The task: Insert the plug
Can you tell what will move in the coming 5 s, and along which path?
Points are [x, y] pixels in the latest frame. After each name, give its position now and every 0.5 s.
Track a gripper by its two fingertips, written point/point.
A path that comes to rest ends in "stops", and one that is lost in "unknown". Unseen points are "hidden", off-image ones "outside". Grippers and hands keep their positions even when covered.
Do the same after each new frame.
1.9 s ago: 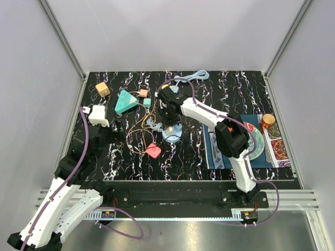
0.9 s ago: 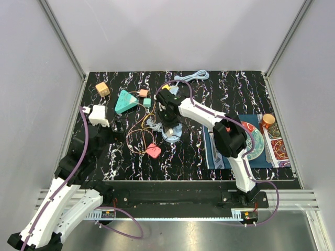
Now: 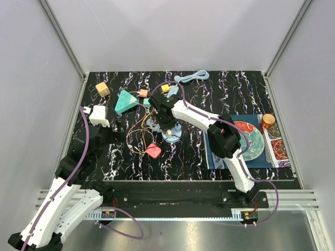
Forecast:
pink square adapter: [153, 151] [153, 151] [153, 151] [153, 151] [153, 151] [153, 151] [153, 151] [154, 151] [160, 152] [162, 153] [163, 152]
robot's left gripper: [105, 124]/[125, 125] [105, 124]/[125, 125] [105, 124]/[125, 125] [105, 124]/[125, 125] [112, 123]/[131, 126] [139, 131]/[154, 138] [157, 139]/[168, 147] [163, 142]/[172, 149] [174, 152]/[181, 160] [164, 142]/[176, 152] [124, 119]/[144, 124]
robot's right gripper: [165, 133]/[168, 131] [165, 133]/[167, 132] [165, 134]/[167, 132] [159, 136]/[169, 131] [156, 134]/[170, 127] [179, 125]/[196, 119] [189, 124]/[206, 120] [189, 123]/[206, 119] [193, 120]/[210, 117] [188, 120]/[203, 117] [170, 122]/[181, 118]

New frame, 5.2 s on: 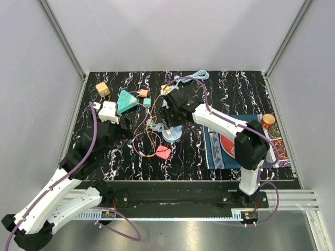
teal triangular power strip: [126, 102] [126, 102] [126, 102] [126, 102] [126, 102] [126, 102] [126, 102] [126, 103] [126, 103] [132, 120] [138, 138]
round light blue socket: [172, 133] [172, 133] [172, 133] [172, 133] [173, 132] [190, 123] stops
pink square adapter: [163, 152] [163, 152] [163, 152] [163, 152] [163, 152] [164, 152] [164, 152] [164, 152] [164, 152] [169, 155] [174, 158]
small white charger plug: [167, 131] [167, 131] hidden hidden hidden hidden [187, 122] [187, 121] [186, 121] hidden hidden
robot's left gripper: [112, 119]/[133, 121] [107, 122]/[127, 123] [105, 122]/[126, 123] [104, 122]/[125, 123] [104, 122]/[125, 122] [108, 123]/[128, 123] [107, 107]/[126, 104] [110, 94]/[124, 90] [115, 96]/[128, 91] [119, 115]/[131, 110] [128, 140]/[140, 131]
robot's right gripper: [165, 128]/[175, 124] [167, 133]/[171, 131] [168, 134]/[170, 133] [167, 134]/[169, 133] [169, 133]/[171, 132] [186, 123]/[188, 122] [178, 119]/[194, 113] [181, 118]/[197, 113] [181, 123]/[196, 118] [182, 127]/[198, 122] [184, 128]/[199, 123]

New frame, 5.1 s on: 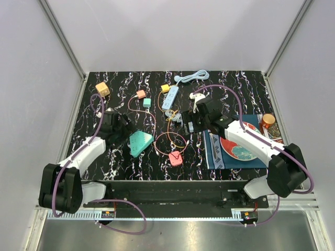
tan cube plug adapter: [103, 89] [103, 89] [103, 89] [103, 89] [103, 91] [104, 92] [105, 96] [119, 99] [140, 111] [157, 124] [165, 128]
teal triangular power strip: [140, 143] [145, 143] [151, 142] [155, 141] stops
robot's left gripper: [127, 139]/[139, 129] [142, 147]/[154, 138] [149, 144]/[162, 137] [106, 113]/[119, 102] [94, 100]/[106, 90] [96, 94]/[108, 85] [100, 94]/[107, 89] [111, 102]/[119, 97] [136, 111]/[146, 112] [151, 127]/[160, 129] [159, 130]/[168, 133]
robot's right gripper: [184, 129]/[199, 124] [184, 129]/[199, 124] [187, 133]/[203, 129] [188, 133]/[202, 129] [185, 134]/[200, 129] [184, 138]/[198, 133] [183, 138]/[197, 133] [183, 141]/[197, 137] [181, 135]/[195, 132] [176, 124]/[187, 126] [169, 118]/[178, 123]

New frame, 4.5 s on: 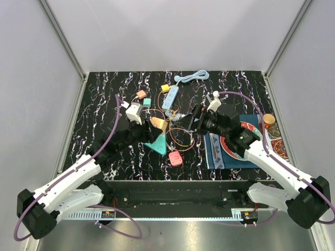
tan cube plug adapter: [159, 125] [166, 129] [165, 126] [167, 127] [169, 131] [173, 144] [174, 149] [174, 149] [174, 149] hidden hidden
robot's left gripper: [152, 127]/[161, 130] [159, 129]/[168, 133] [159, 127]/[168, 130] [158, 126]/[168, 129] [145, 120]/[162, 129] [155, 127]/[164, 146] [167, 136]/[170, 155] [173, 141]/[175, 159] [174, 144]/[176, 159] [171, 143]/[174, 154] [141, 136]/[151, 140]
robot's right gripper: [176, 122]/[186, 125] [169, 119]/[178, 123] [163, 124]/[171, 129] [163, 125]/[169, 128] [169, 133]/[176, 131] [176, 150]/[178, 141] [177, 155]/[178, 144] [177, 156]/[176, 144] [176, 155]/[176, 143] [175, 153]/[176, 139] [172, 140]/[182, 129]

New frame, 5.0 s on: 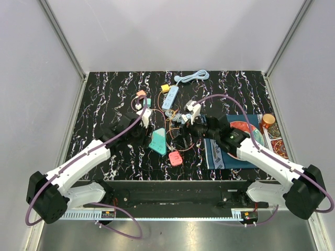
robot's left gripper: [141, 136]/[151, 140] [140, 135]/[150, 137] [140, 134]/[151, 136] [140, 135]/[150, 137] [139, 132]/[149, 134] [140, 132]/[150, 134] [141, 133]/[151, 135] [144, 132]/[154, 134] [139, 128]/[148, 130] [138, 132]/[148, 134] [139, 133]/[148, 134]
robot's right gripper: [173, 140]/[182, 129] [180, 129]/[192, 126] [180, 131]/[191, 128] [173, 129]/[182, 128] [164, 126]/[170, 128] [158, 131]/[165, 132] [161, 132]/[163, 133] [169, 129]/[172, 129] [158, 127]/[166, 127] [153, 132]/[162, 132] [157, 133]/[160, 133]

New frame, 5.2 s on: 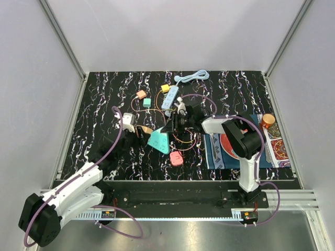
tan cube plug adapter: [144, 132] [149, 134] [151, 134] [153, 132] [153, 132] [152, 133] [152, 133] [152, 134] [153, 133] [154, 132] [155, 131]
teal triangular power strip: [160, 140] [164, 139] [165, 139] [165, 139] stops
robot's left gripper: [140, 132]/[149, 134] [145, 134]/[154, 137] [146, 134]/[155, 137] [149, 131]/[157, 135] [148, 132]/[157, 135] [148, 133]/[157, 137] [148, 132]/[157, 136] [148, 133]/[156, 136] [148, 133]/[157, 136] [149, 132]/[158, 136] [151, 131]/[159, 135]
robot's right gripper: [162, 131]/[166, 132] [168, 129]/[171, 130] stops

